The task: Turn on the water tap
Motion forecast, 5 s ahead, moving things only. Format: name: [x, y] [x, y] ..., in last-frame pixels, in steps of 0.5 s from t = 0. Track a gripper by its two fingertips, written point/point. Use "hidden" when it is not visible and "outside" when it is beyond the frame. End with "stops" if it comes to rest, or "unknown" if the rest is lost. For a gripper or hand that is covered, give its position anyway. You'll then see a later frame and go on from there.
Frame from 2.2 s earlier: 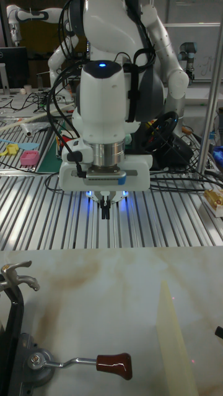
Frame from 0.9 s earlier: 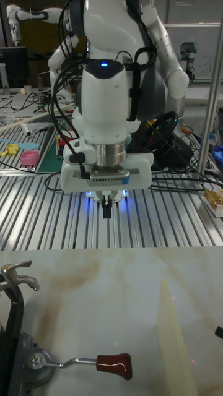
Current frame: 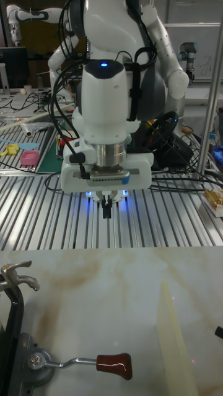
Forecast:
robot gripper: [105, 218]/[109, 218] [102, 222]/[106, 222] [100, 227]/[104, 227] [96, 233]/[100, 233] [95, 236]/[99, 236] [93, 242]/[98, 242] [89, 245]/[94, 245] [87, 247]/[91, 247] [88, 247]/[93, 247] [75, 250]/[79, 250] [64, 252]/[69, 252]

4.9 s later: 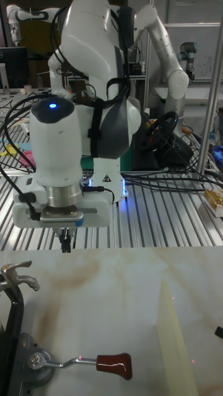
robot gripper: [64, 252]/[69, 252] [64, 254]/[68, 254] [63, 256]/[68, 256] [63, 258]/[67, 258] [51, 271]/[56, 271] [42, 272]/[47, 272] [33, 271]/[38, 271] [30, 270]/[34, 270] [29, 270]/[33, 270] [29, 267]/[33, 267] [29, 265]/[34, 265]

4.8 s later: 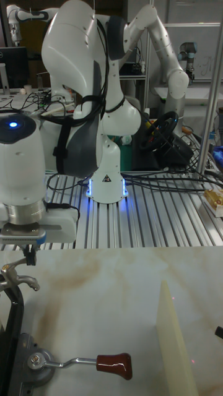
robot gripper: [29, 265]/[33, 265] [30, 265]/[34, 265] [30, 265]/[35, 265] [31, 265]/[36, 265] [30, 263]/[34, 263] [28, 261]/[32, 261] [24, 259]/[28, 259] [22, 257]/[26, 257] [22, 258]/[26, 258] [23, 258]/[27, 258] [23, 261]/[27, 261]

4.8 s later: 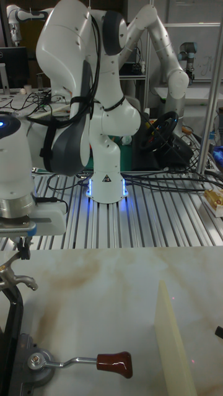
robot gripper: [23, 259]/[28, 259] [22, 263]/[27, 263] [16, 262]/[21, 262] [10, 261]/[15, 261] [7, 259]/[12, 259] [20, 257]/[25, 257] [33, 254]/[38, 255] [43, 250]/[48, 251] [55, 243]/[60, 243] [67, 236]/[72, 236] [69, 234]/[74, 234]

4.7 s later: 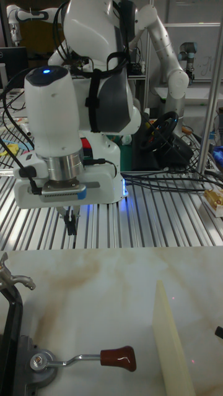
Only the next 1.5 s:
robot gripper: [70, 235]/[75, 235] [69, 233]/[74, 233] [68, 232]/[72, 232] [68, 230]/[73, 230]

